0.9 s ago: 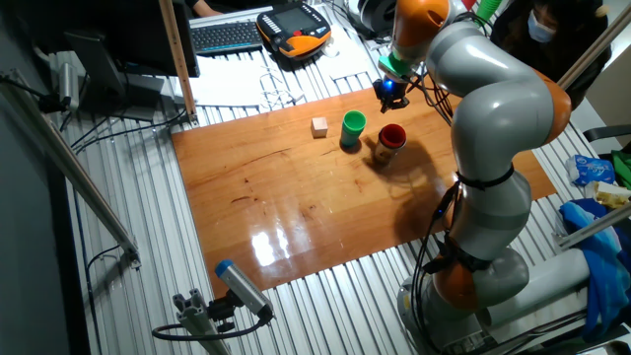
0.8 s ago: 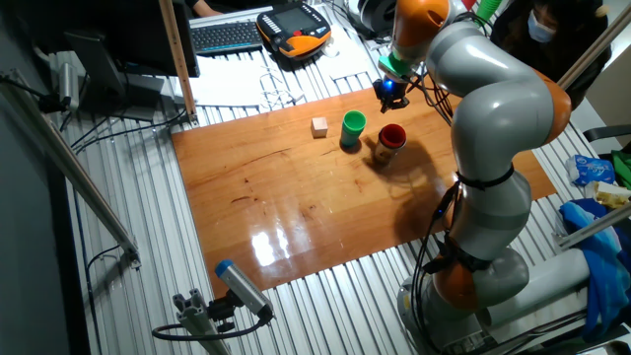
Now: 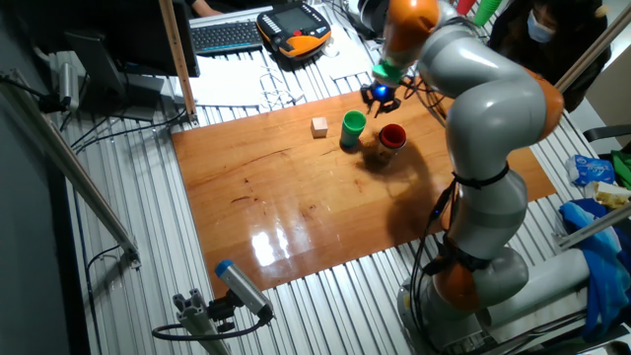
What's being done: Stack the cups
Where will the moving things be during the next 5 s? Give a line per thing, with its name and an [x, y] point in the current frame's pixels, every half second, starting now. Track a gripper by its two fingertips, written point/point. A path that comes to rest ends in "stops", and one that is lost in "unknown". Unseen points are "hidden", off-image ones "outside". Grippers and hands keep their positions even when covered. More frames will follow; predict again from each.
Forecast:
green and blue nested cups: [352, 129] [352, 129] [352, 129] [352, 129] [351, 129] [352, 126] [359, 119] [371, 111] [376, 106] [389, 103] [398, 106]
gripper: [368, 113]/[373, 115] [362, 115]/[370, 118] [360, 117]/[367, 120] [356, 122]/[364, 125] [355, 125]/[363, 128] [357, 125]/[359, 126] [367, 119]/[369, 120] [383, 109]/[385, 109] [384, 107]/[386, 107] [396, 102]/[398, 103] [407, 104]/[409, 105]

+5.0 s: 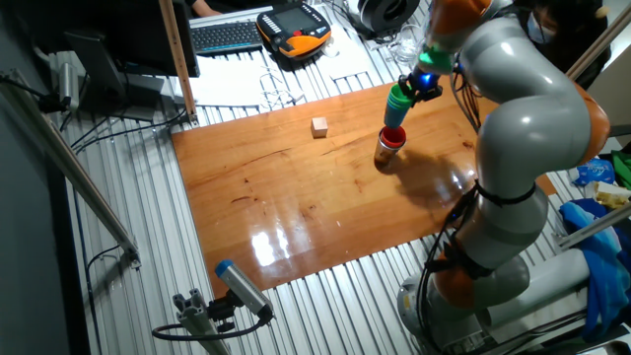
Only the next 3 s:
green and blue nested cups: [398, 106] [398, 113] [398, 120] [397, 125] [396, 127] [396, 130] [395, 133]
gripper: [407, 104]/[409, 105] [406, 111]/[408, 112] [407, 117]/[409, 117] [406, 123]/[408, 123] [405, 123]/[408, 124] [402, 120]/[411, 123] [407, 107]/[413, 108]

